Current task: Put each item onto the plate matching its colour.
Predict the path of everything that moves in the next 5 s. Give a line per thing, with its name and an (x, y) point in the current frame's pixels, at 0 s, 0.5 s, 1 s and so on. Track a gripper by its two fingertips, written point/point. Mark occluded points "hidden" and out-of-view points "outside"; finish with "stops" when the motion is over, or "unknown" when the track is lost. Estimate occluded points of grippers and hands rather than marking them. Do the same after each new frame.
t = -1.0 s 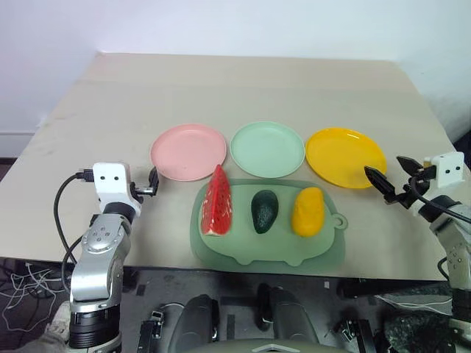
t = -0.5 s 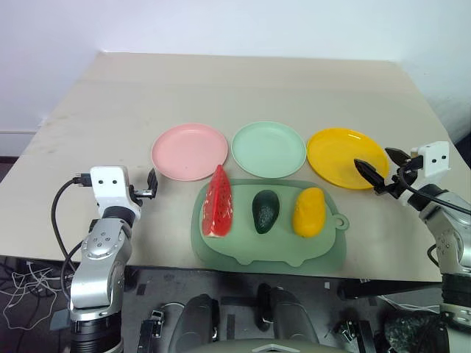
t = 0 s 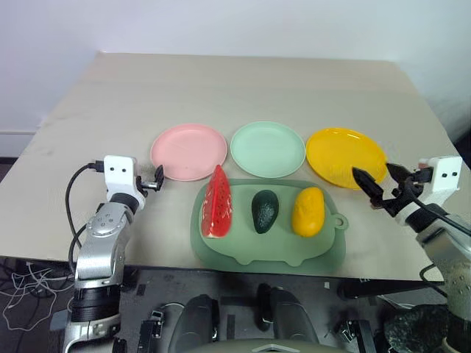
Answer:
yellow mango: (308, 212) (308, 212) (305, 210) (308, 199) (311, 174) (348, 153) (338, 160) stops
dark green avocado: (265, 211) (265, 211) (265, 211) (265, 211) (265, 211) (265, 211) (265, 211) (265, 211) (267, 205) (270, 198) (275, 145)
left gripper: (162, 165)/(129, 161) (179, 162)/(146, 157) (175, 166)/(142, 160) (174, 165)/(141, 160) (172, 164)/(138, 159) (169, 159)/(133, 153) (169, 163)/(133, 155) (179, 160)/(144, 152) (191, 176)/(160, 163) (207, 196)/(180, 177) (205, 203)/(179, 184)
right gripper: (352, 167)/(386, 163) (320, 202)/(355, 199) (288, 210)/(321, 201) (297, 212)/(317, 197) (300, 190)/(325, 179) (335, 165)/(355, 151) (320, 160)/(353, 138) (261, 201)/(287, 186) (259, 205)/(282, 188) (258, 205)/(280, 188) (266, 155)/(283, 138)

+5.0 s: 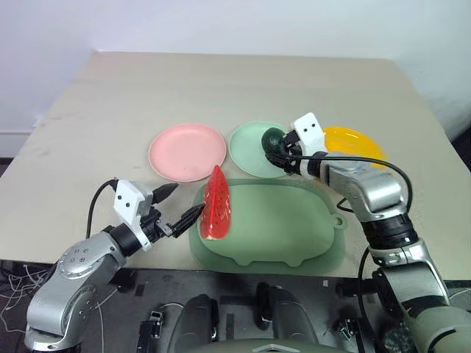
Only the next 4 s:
dark green avocado: (275, 145) (282, 150) stops
red watermelon slice: (216, 204) (216, 204) (221, 198) (230, 193) (233, 179) (228, 180) (226, 172) (213, 158) (200, 145)
left gripper: (205, 203)/(179, 184) (227, 198)/(197, 179) (232, 204)/(206, 187) (234, 204)/(213, 193) (234, 172)/(215, 163) (234, 181)/(213, 170) (226, 176)/(213, 170) (218, 163)/(202, 157) (210, 149)/(191, 144)
right gripper: (266, 155)/(283, 138) (263, 151)/(286, 130) (279, 150)/(306, 131) (300, 149)/(330, 133) (304, 178)/(331, 160) (295, 174)/(322, 156) (294, 171)/(321, 154) (294, 175)/(321, 157) (294, 178)/(321, 161)

